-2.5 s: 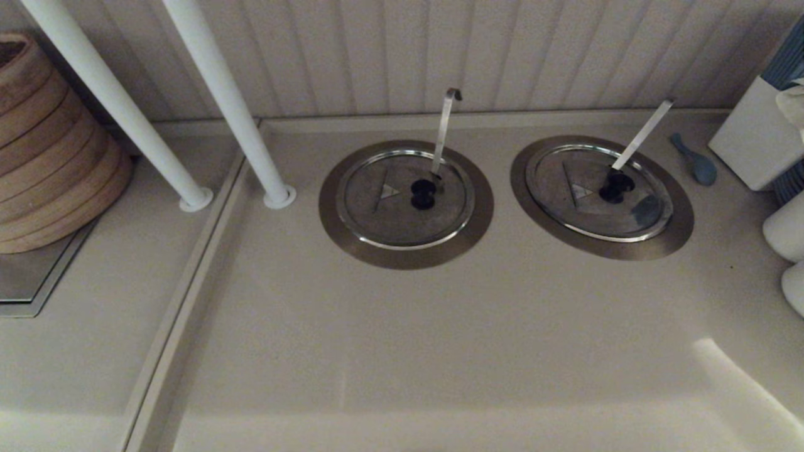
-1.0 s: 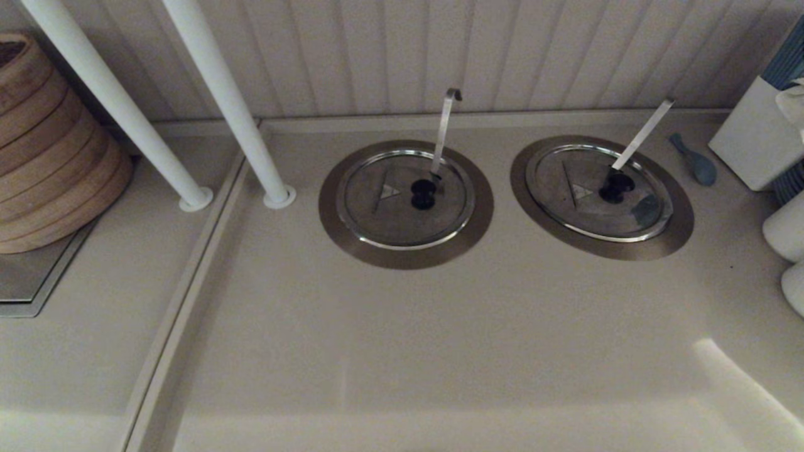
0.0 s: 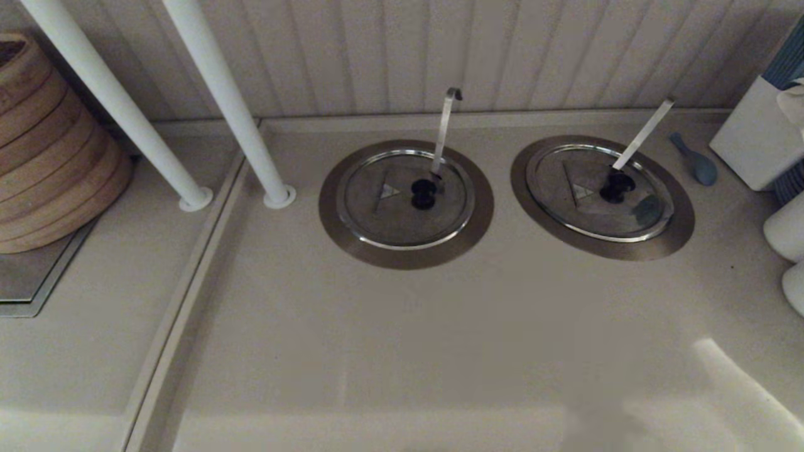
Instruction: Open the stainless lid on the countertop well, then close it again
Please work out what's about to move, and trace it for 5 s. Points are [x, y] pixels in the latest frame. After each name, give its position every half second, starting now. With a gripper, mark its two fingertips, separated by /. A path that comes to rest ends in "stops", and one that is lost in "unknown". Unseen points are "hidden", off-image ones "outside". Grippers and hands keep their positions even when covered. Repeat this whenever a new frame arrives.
robot's right gripper: outside [754, 163]/[755, 163] [689, 178]/[690, 178] [682, 176]/[683, 176] [649, 175]/[687, 178] [649, 165]/[696, 175] [634, 167]/[677, 179] [621, 175]/[662, 187] [614, 183]/[654, 195] [612, 179]/[650, 191] [605, 176]/[642, 189]

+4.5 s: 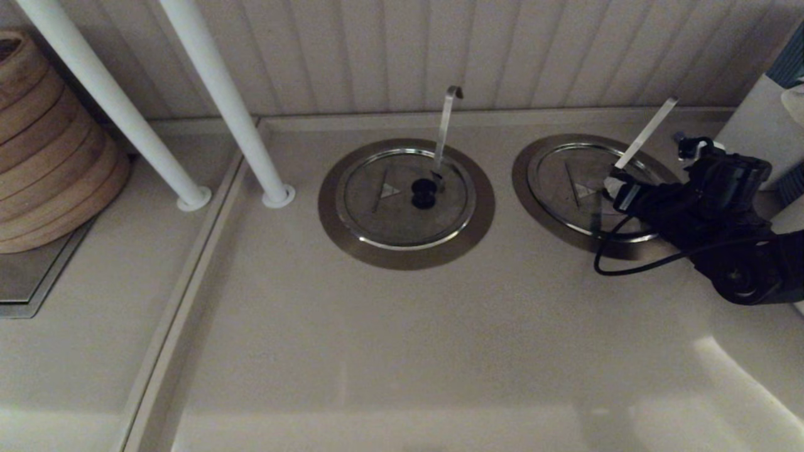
robot's right gripper: [612, 180]/[651, 192] [606, 176]/[643, 189] [599, 171]/[636, 184] [601, 167]/[638, 180] [595, 165]/[631, 179] [597, 159]/[633, 174] [596, 149]/[632, 164] [588, 142]/[625, 158] [575, 146]/[613, 161] [555, 154]/[593, 168] [558, 158]/[597, 171]

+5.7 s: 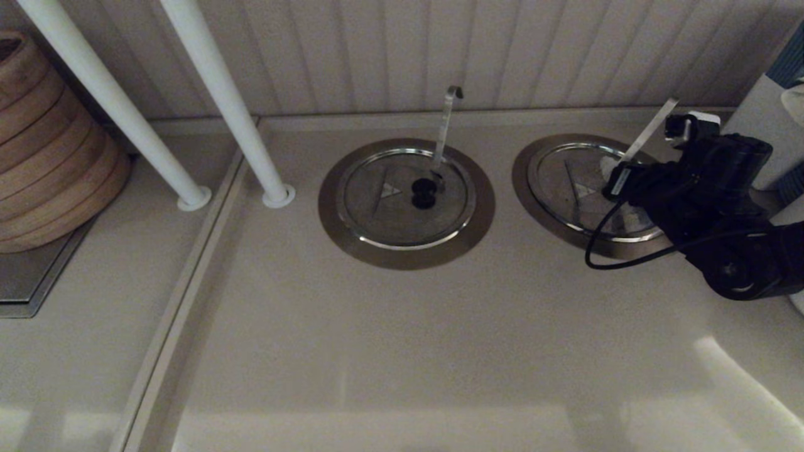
hinged stainless lid with black knob: [598, 188] [598, 190] [598, 191] [598, 191] [598, 191] [597, 188] [595, 186] [594, 185] [590, 183] [586, 179] [579, 178]
robot's right gripper: [609, 159]/[654, 166] [612, 164]/[656, 173] [610, 171]/[652, 181] [600, 170]/[639, 181] [592, 167]/[631, 179] [592, 161]/[631, 173] [587, 154]/[626, 167] [584, 151]/[623, 164] [570, 150]/[608, 163] [555, 148]/[593, 161] [540, 149]/[577, 162]

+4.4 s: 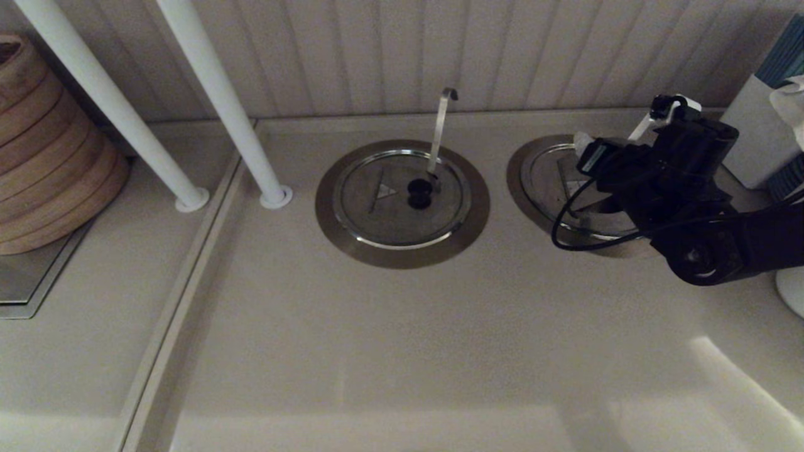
hinged stainless lid with black knob: [587, 180] [581, 177] [570, 181] [577, 180] [590, 182] [597, 188] stops
robot's right gripper: [559, 149]/[596, 162] [545, 148]/[582, 161] [522, 160]/[560, 172] [525, 154]/[563, 166] [579, 149]/[626, 151] [594, 157]/[642, 158] [617, 153]/[665, 155] [603, 174]/[647, 177] [598, 176]/[641, 181] [592, 169]/[635, 174] [586, 162]/[629, 168]

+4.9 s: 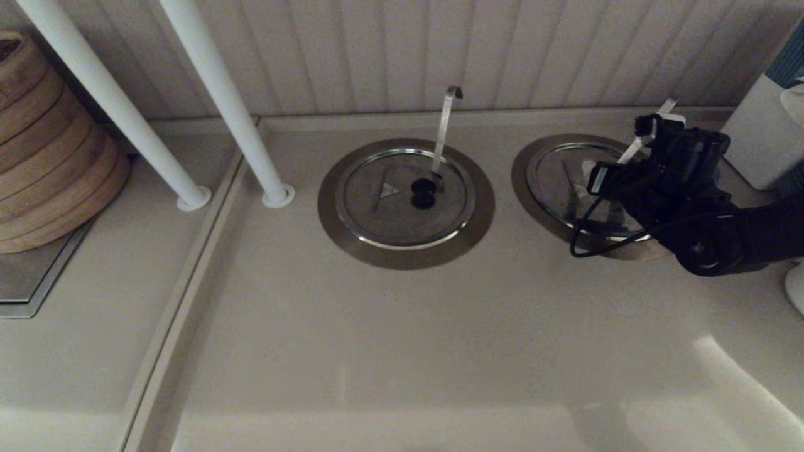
hinged stainless lid with black knob: [597, 188] [597, 188] [598, 191] [597, 190] [595, 187] [591, 183] [585, 179] [580, 177] [576, 177] stops
robot's right gripper: [588, 162]/[631, 168] [593, 162]/[636, 168] [591, 169]/[633, 175] [587, 166]/[628, 173] [582, 159]/[623, 167] [574, 148]/[616, 157] [560, 143]/[602, 152] [545, 142]/[587, 150] [534, 145]/[576, 152] [520, 150]/[562, 157] [507, 147]/[550, 154]

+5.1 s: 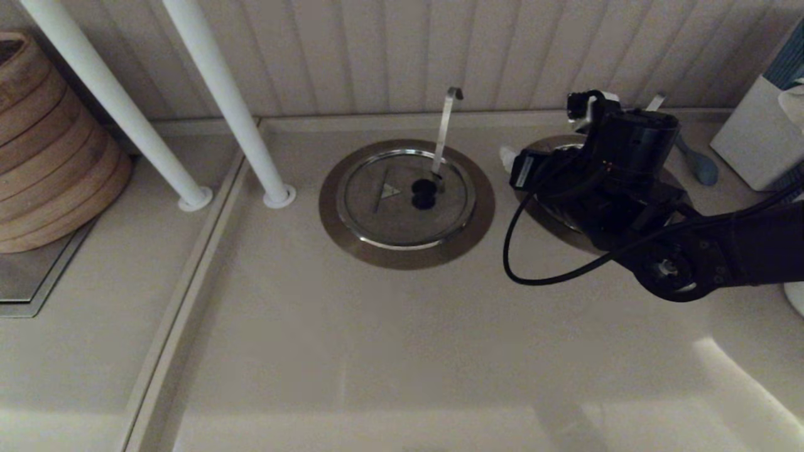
steel ladle with hooked handle: [627, 139] [627, 139] [627, 139] [625, 139] [625, 138] [624, 139] [623, 141] [622, 142] [626, 141] [631, 139] [643, 114]
robot's right gripper: [506, 147]/[549, 154] [487, 149]/[531, 156] [553, 122]/[603, 127] [586, 121]/[631, 122] [614, 118]/[654, 124] [605, 129]/[644, 136] [607, 126]/[647, 133] [609, 129]/[642, 136] [625, 132]/[626, 133] [625, 132]/[626, 132] [633, 102]/[634, 102]

